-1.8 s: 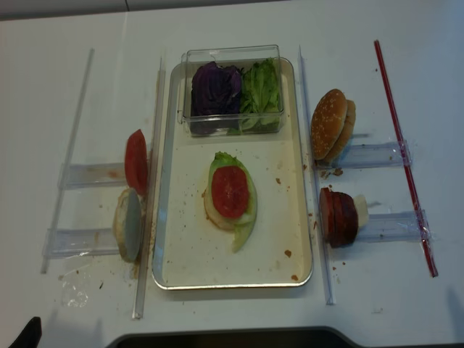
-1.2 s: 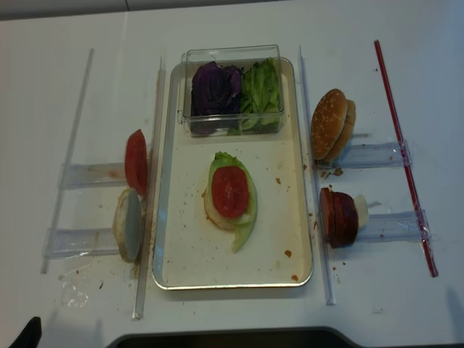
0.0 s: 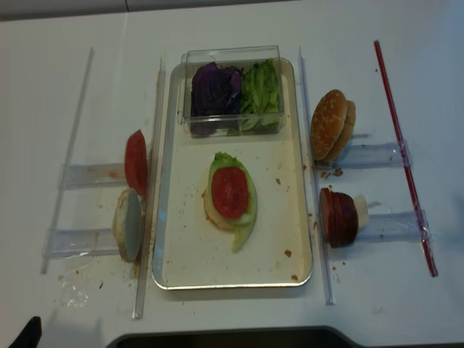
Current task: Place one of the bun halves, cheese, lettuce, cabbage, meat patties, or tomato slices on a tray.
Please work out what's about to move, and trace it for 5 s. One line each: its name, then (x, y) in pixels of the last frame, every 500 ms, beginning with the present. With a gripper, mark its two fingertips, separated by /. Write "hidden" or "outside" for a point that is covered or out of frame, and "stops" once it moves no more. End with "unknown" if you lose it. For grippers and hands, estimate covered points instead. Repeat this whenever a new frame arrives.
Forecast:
round pink meat slice: (326, 215) (326, 215) (326, 215) (326, 215) (326, 215) (326, 215) (326, 215) (326, 214) (326, 213) (323, 207) (317, 200)
right gripper: outside (428, 123)/(451, 127) (378, 149)/(401, 148) (332, 179)/(355, 173) (322, 192)/(345, 186) (320, 199)/(341, 195) (318, 205)/(338, 203) (320, 205)/(334, 204) (323, 205)/(330, 204) (321, 200)/(326, 200) (318, 193)/(323, 193)

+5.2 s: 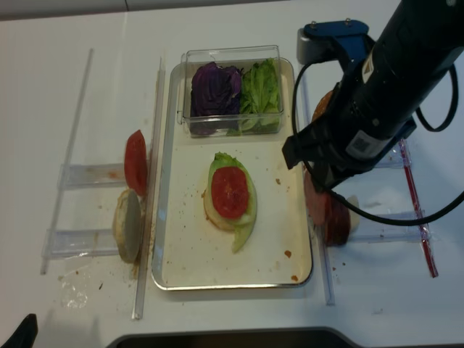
round pink meat slice: (315, 197) (304, 178) (248, 172) (236, 178) (223, 184) (219, 190) (220, 195) (225, 192) (229, 190) stops
right gripper: (317, 191)/(322, 191) (304, 169)/(309, 171) (252, 159)/(256, 164) (239, 164)/(243, 170) (227, 170)/(231, 175) (223, 177)/(227, 182) (225, 182)/(230, 188) (225, 177)/(239, 186) (225, 173)/(249, 185) (231, 157)/(257, 169) (244, 130)/(272, 139)

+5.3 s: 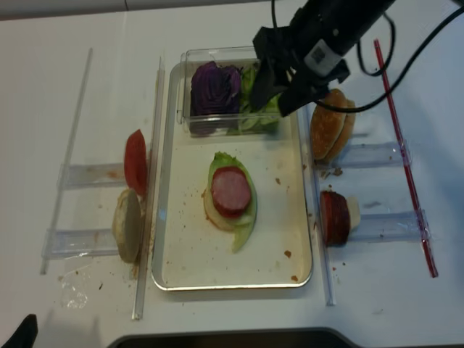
right gripper: (254, 110)/(283, 116) (331, 84)/(365, 73) (372, 103)/(407, 94) (419, 140)/(457, 135) outside outside outside outside outside outside outside

